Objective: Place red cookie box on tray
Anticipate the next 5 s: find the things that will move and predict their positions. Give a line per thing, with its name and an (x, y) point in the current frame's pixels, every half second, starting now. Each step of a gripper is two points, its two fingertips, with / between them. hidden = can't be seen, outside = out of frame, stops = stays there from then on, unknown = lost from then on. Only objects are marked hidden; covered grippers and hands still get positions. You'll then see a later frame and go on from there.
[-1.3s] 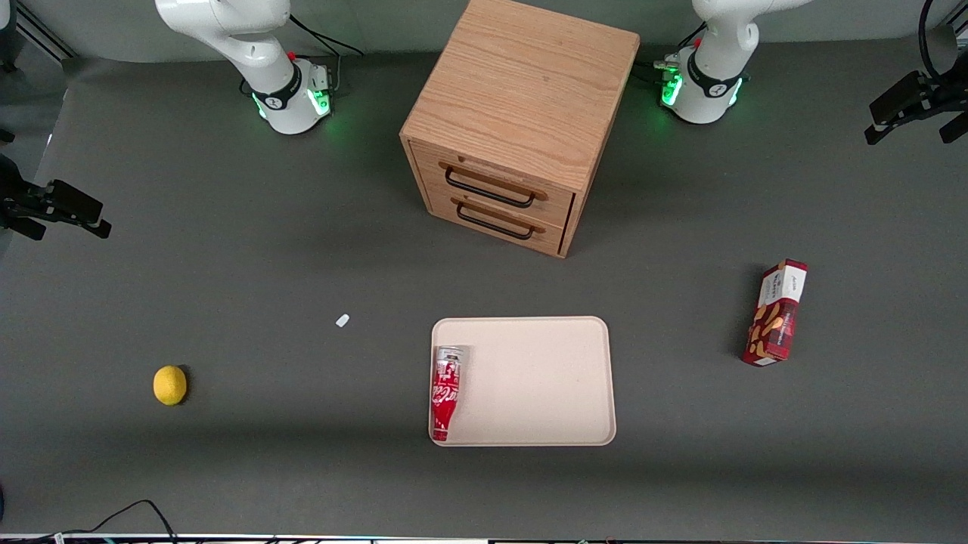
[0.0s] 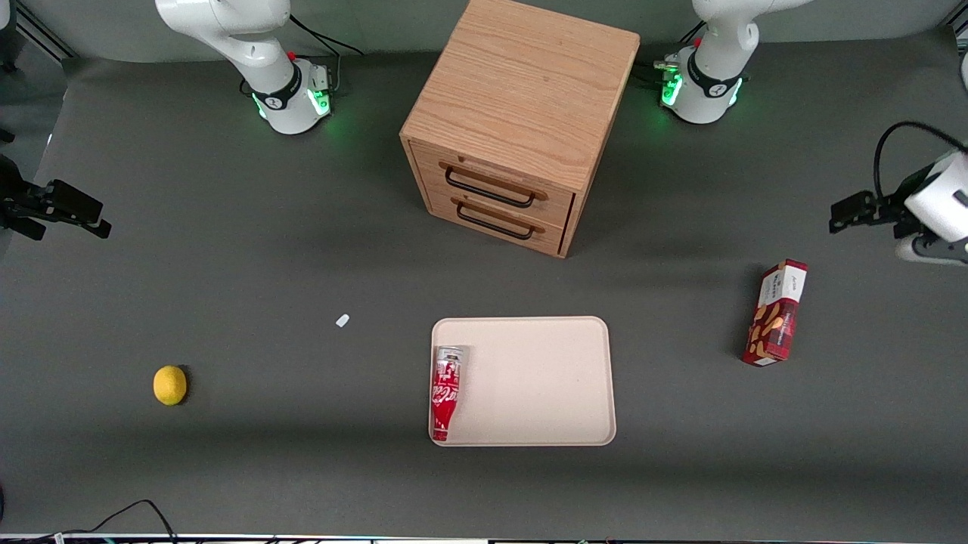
red cookie box: (774, 313) (774, 313) (774, 313) (774, 313) (774, 313) (780, 314) (809, 312) (813, 303) (726, 320) (633, 355) (607, 366)
gripper: (833, 229)/(893, 234) (803, 275)/(856, 285) (774, 294)/(822, 307) (754, 308)/(798, 321) (761, 311)/(789, 319) (771, 315)/(779, 317) (812, 314)/(820, 317) (820, 306)/(829, 308) (722, 321)/(731, 321) (615, 365)/(622, 365) (595, 373)/(601, 372)

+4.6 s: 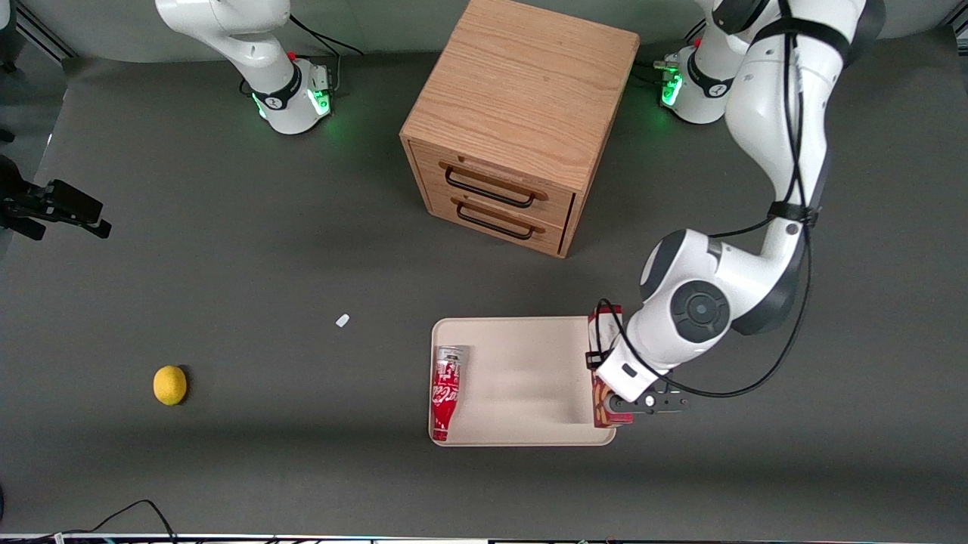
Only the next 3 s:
red cookie box: (611, 366) (606, 367) (602, 368) (601, 371) (596, 376) stops
gripper: (606, 370)/(613, 370) (594, 372)/(601, 372) (596, 372)/(602, 372) (595, 375)/(602, 375) (578, 384)/(610, 382) (588, 394)/(634, 390) (662, 362)/(713, 352)

